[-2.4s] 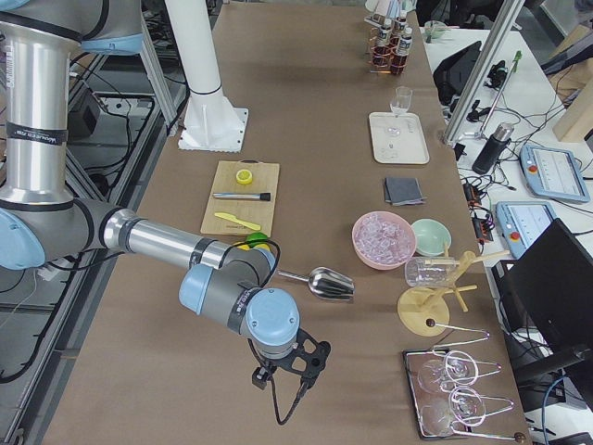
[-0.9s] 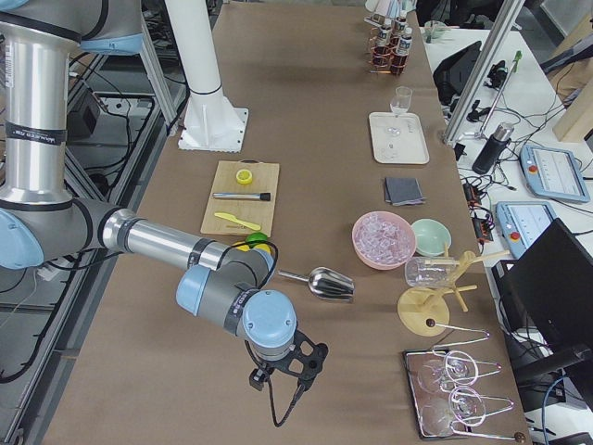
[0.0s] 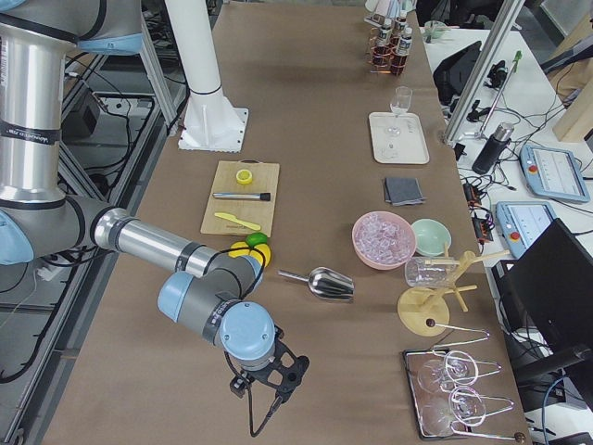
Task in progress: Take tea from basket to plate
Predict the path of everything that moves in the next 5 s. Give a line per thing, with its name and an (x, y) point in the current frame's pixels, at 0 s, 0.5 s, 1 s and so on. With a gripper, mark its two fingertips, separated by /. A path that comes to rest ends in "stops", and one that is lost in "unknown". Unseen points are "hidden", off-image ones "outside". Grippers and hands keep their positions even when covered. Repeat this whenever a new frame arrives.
robot's right gripper: (272, 348)/(249, 382) (272, 348)/(249, 382) (272, 347)/(250, 381) (273, 347)/(250, 381) (272, 347)/(250, 380) (275, 344)/(253, 378) (276, 340)/(255, 374) (277, 339)/(256, 372) (280, 336)/(260, 370) (275, 334)/(255, 368) (273, 333)/(253, 368)

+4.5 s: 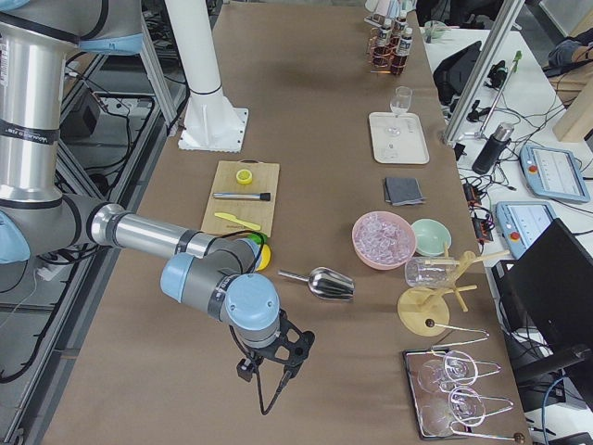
tea bottle: (401, 52) (401, 52) (401, 52) (401, 52) (401, 52) (401, 52) (402, 51) (398, 46) (388, 43) (372, 54) (357, 65)
copper wire basket: (387, 50) (387, 50) (387, 50) (387, 50) (387, 50) (387, 50) (388, 49) (383, 42) (372, 39) (357, 49) (341, 58)
tea bottle: (382, 44) (382, 44) (382, 44) (382, 44) (382, 44) (382, 44) (382, 43) (376, 36) (364, 33) (348, 42) (333, 52)
tea bottle: (397, 36) (397, 36) (397, 36) (397, 36) (397, 36) (397, 36) (397, 36) (390, 28) (379, 24) (364, 33) (349, 42)
robot's left gripper: outside outside outside outside outside outside outside outside outside outside (353, 3)/(348, 3)
robot's right gripper: (275, 334)/(255, 368) (273, 333)/(253, 368) (275, 332)/(255, 366) (274, 333)/(254, 367) (273, 335)/(254, 370) (274, 336)/(254, 371) (273, 336)/(254, 371) (273, 336)/(254, 371) (276, 332)/(257, 367) (287, 309)/(270, 343) (297, 280)/(283, 312)

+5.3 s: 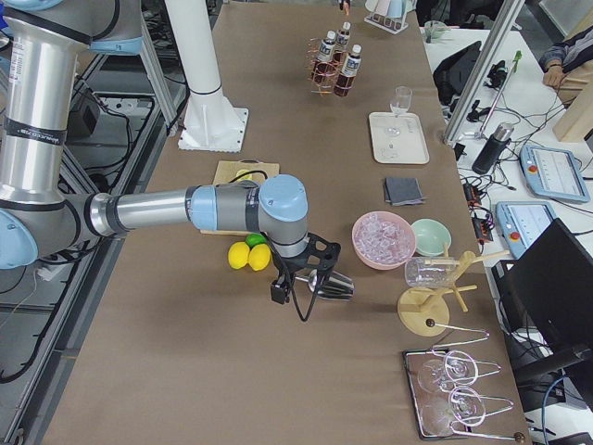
tea bottle: (347, 71) (336, 89) (332, 103) (330, 114) (329, 121) (326, 124) stops
copper wire basket: (332, 64) (320, 83) (315, 96) (313, 107) (312, 113) (310, 116) stops
tea bottle: (323, 57) (311, 76) (306, 89) (305, 100) (303, 106) (301, 110) stops
tea bottle: (340, 47) (329, 64) (324, 77) (323, 89) hidden hidden hidden hidden hidden hidden hidden
robot's left gripper: (344, 13)/(339, 13) (330, 29)/(325, 29) (326, 43)/(321, 43) (325, 56)/(320, 56) (325, 60)/(319, 60) (323, 62)/(318, 61) stops
robot's right gripper: (301, 264)/(287, 294) (304, 245)/(292, 274) (305, 231)/(292, 258) (310, 220)/(297, 246) (320, 197)/(304, 220) (345, 156)/(327, 171) (333, 125)/(318, 139) (329, 111)/(316, 124) (337, 104)/(322, 116) (342, 100)/(327, 114) (334, 102)/(323, 112)

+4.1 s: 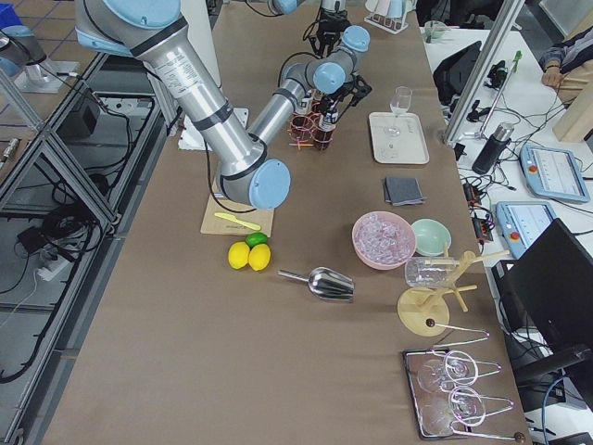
tea bottle: (325, 125) (325, 125) (325, 125) (326, 123) (346, 112) (366, 101) (380, 105) (391, 116) (398, 126) (398, 130) (397, 134)
copper wire basket: (310, 119) (310, 119) (310, 119) (310, 119) (310, 119) (310, 119) (312, 110) (326, 95) (355, 76) (349, 61) (343, 45)
tea bottle: (300, 112) (300, 112) (300, 112) (300, 112) (300, 112) (300, 112) (303, 105) (315, 91) (342, 71) (339, 55) (336, 40)
tea bottle: hidden hidden hidden hidden hidden hidden hidden (332, 81) (355, 54) (352, 42) (349, 30)
robot's left gripper: (325, 68)/(320, 67) (324, 67)/(319, 67) (324, 66)/(318, 66) (323, 66)/(318, 66) (323, 67)/(318, 66) (323, 67)/(318, 66) (324, 62)/(319, 62) (336, 41)/(331, 42) (348, 23)/(343, 24) (352, 5)/(347, 5) outside
robot's right gripper: (339, 102)/(323, 115) (342, 101)/(327, 114) (333, 102)/(322, 111) (330, 101)/(324, 107) (339, 92)/(333, 98) (363, 70)/(356, 76) (386, 78)/(380, 85) (393, 95)/(390, 101) (399, 104)/(399, 111) (397, 111)/(398, 117) (395, 110)/(398, 120)

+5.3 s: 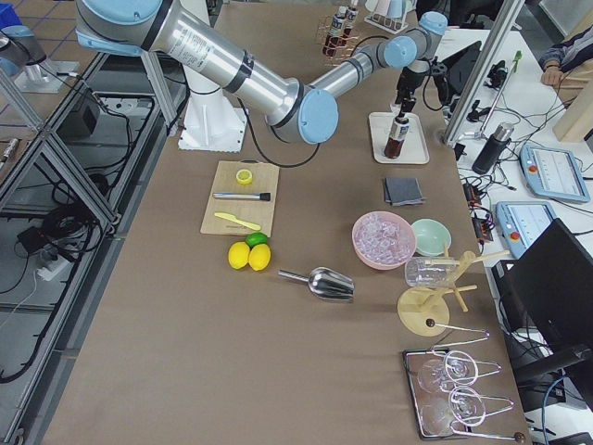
copper wire basket: (340, 36) (354, 40) (367, 43) (380, 46) stops
tea bottle: (335, 32) (348, 35) (361, 38) (373, 41) stops
tea bottle: (347, 22) (362, 27) (376, 32) (389, 36) stops
robot's right gripper: (396, 106)/(399, 117) (385, 115)/(393, 132) (345, 190)/(352, 214) (300, 260)/(300, 292) (294, 291)/(293, 326) (296, 297)/(297, 332) (298, 297)/(299, 332) stops

